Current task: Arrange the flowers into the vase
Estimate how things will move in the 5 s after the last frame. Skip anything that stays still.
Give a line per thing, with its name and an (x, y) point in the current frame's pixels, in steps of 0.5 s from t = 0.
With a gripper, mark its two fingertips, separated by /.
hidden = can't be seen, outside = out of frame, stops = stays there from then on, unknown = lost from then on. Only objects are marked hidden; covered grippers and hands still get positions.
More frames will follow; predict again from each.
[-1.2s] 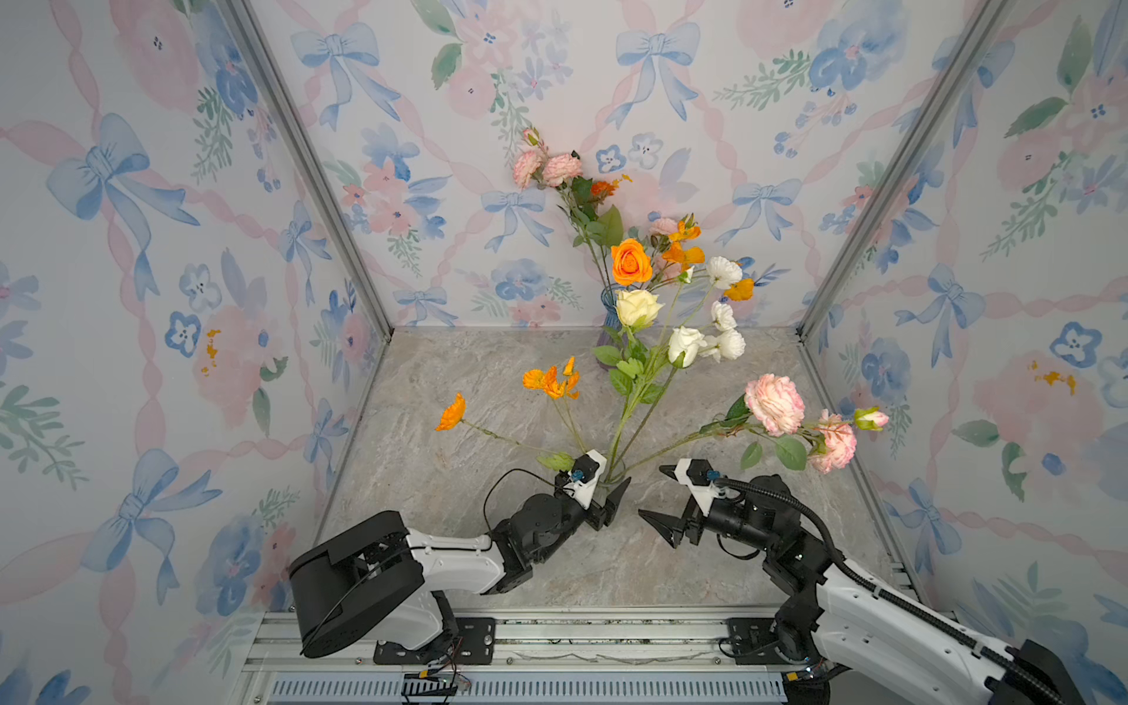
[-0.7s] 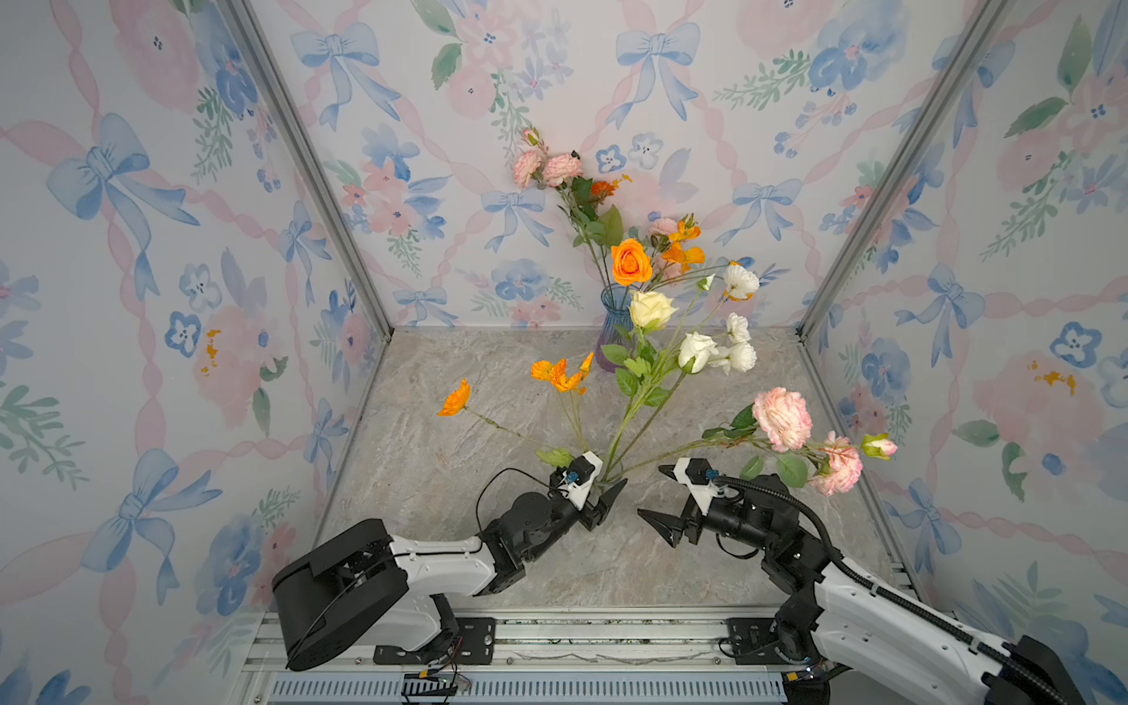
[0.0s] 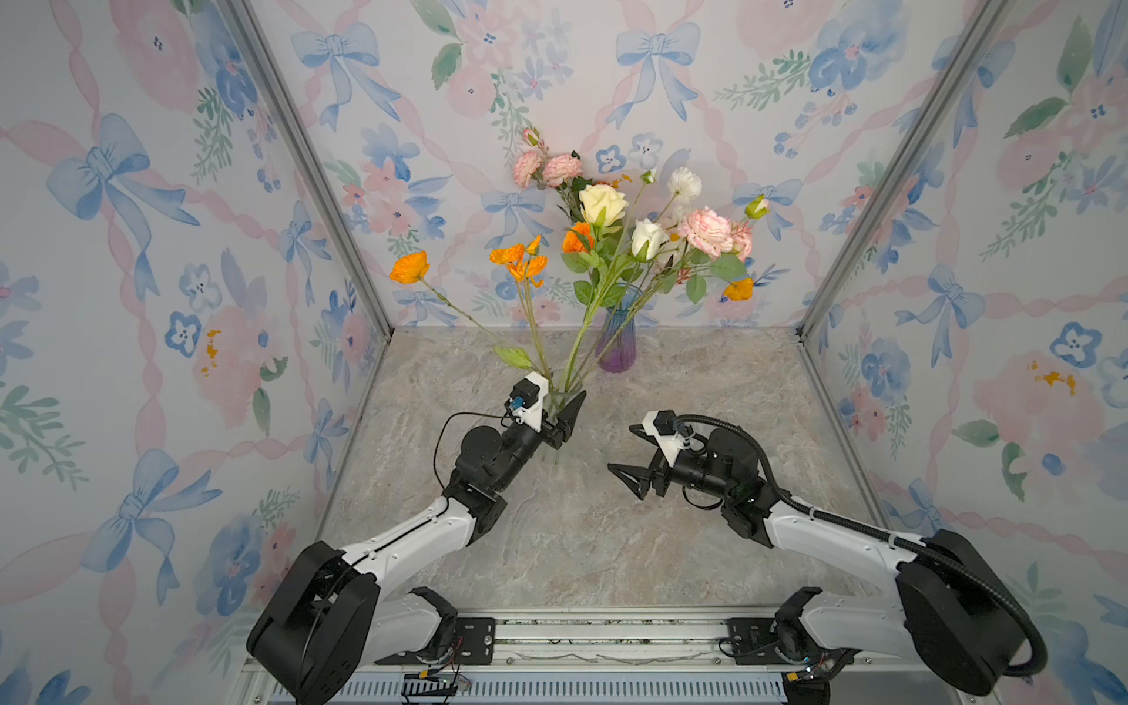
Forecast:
clear glass vase: (562, 416) (526, 377) (495, 356) (476, 352) (488, 354) (498, 355) stops
bouquet of white, pink and orange flowers: (596, 278) (553, 219) (501, 203) (460, 224) (475, 231) (487, 236) stops
robot's left gripper: (554, 374)/(583, 392) (514, 319)/(550, 334) (458, 303)/(495, 305) (456, 318)/(488, 314) (473, 318)/(501, 315) (482, 323)/(509, 321) (482, 322)/(518, 319) (471, 349)/(513, 343) (420, 428)/(467, 408) (393, 457)/(443, 436) (431, 444)/(478, 441)
robot's right gripper: (609, 465)/(630, 429) (606, 469)/(625, 434) (605, 474)/(625, 435) (602, 480)/(622, 445) (599, 478)/(616, 444) (599, 477)/(616, 443) (599, 476)/(616, 443) (601, 468)/(618, 436) (659, 419)/(677, 409) (683, 406)/(725, 397) (765, 449)/(816, 460)

